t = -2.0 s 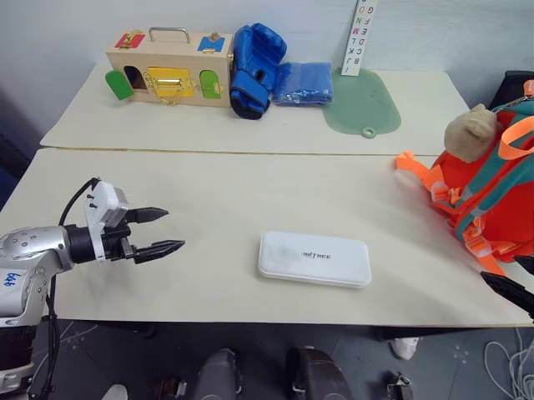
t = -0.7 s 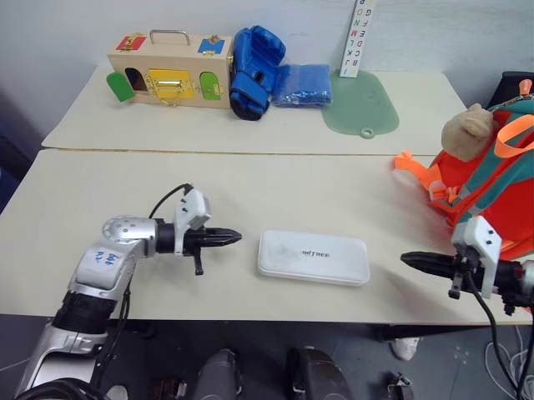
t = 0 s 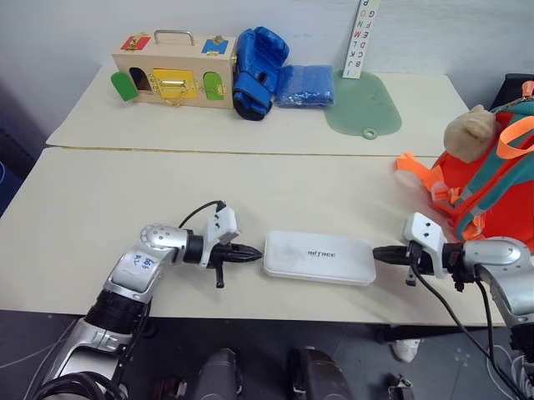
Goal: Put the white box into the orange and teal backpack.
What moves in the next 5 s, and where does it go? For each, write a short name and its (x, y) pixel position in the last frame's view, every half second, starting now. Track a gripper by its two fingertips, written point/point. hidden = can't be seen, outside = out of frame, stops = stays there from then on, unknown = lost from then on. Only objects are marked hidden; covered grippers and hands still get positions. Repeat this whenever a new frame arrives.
white box: (319, 258) (318, 258) (318, 258) (337, 258) (313, 257) (310, 256) (314, 256) (315, 248) (299, 213) (279, 173) (255, 159)
beige plush keychain: (469, 134) (469, 134) (469, 134) (469, 134) (469, 134) (469, 134) (469, 134) (469, 134) (468, 133) (466, 133) (467, 122)
left gripper: (262, 254)/(261, 257) (239, 250)/(248, 261) (277, 242)/(270, 246) (313, 240)/(304, 245) (264, 230)/(257, 234) (275, 240)/(268, 243) (283, 238)/(275, 242) (295, 244)/(288, 248) (281, 218)/(274, 222) (263, 188)/(257, 193) (244, 176)/(239, 182)
right gripper: (372, 254)/(373, 251) (372, 262)/(373, 259) (371, 260)/(372, 258) (380, 258)/(380, 254) (375, 255)/(376, 252) (369, 284)/(370, 282) (363, 283)/(364, 280) (361, 282)/(362, 278) (394, 245)/(398, 241) (436, 200)/(443, 197) (435, 167)/(441, 163)

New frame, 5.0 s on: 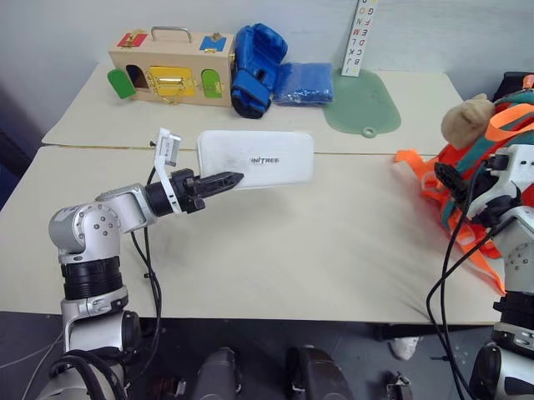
white box: (255, 159) (241, 131) (250, 74) hidden hidden hidden hidden hidden hidden hidden hidden
orange and teal backpack: (497, 173) (459, 172) (394, 188) (399, 189) (405, 190) (405, 189) (405, 188) (402, 189) (401, 200) (390, 200) (390, 178)
beige plush keychain: (467, 122) (397, 137) (330, 185) (330, 183) (330, 180) (324, 181) (315, 162) (314, 154) (290, 138) (254, 160) (276, 203)
left gripper: (244, 176)/(239, 182) (233, 150)/(228, 157) (231, 107)/(225, 117) (279, 141)/(275, 149) (328, 175)/(325, 182) (340, 177)/(342, 198) (267, 145)/(275, 181) (314, 145)/(321, 183) (289, 148)/(289, 159) (255, 166)/(254, 173) (276, 208)/(275, 214)
right gripper: (435, 167)/(441, 163) (384, 177)/(392, 177) (374, 243)/(380, 233) (366, 241)/(373, 232) (358, 238)/(366, 231) (351, 238)/(360, 231) (348, 238)/(356, 233) (346, 239)/(355, 233) (355, 250)/(362, 245) (365, 249)/(372, 246) (370, 215)/(379, 212)

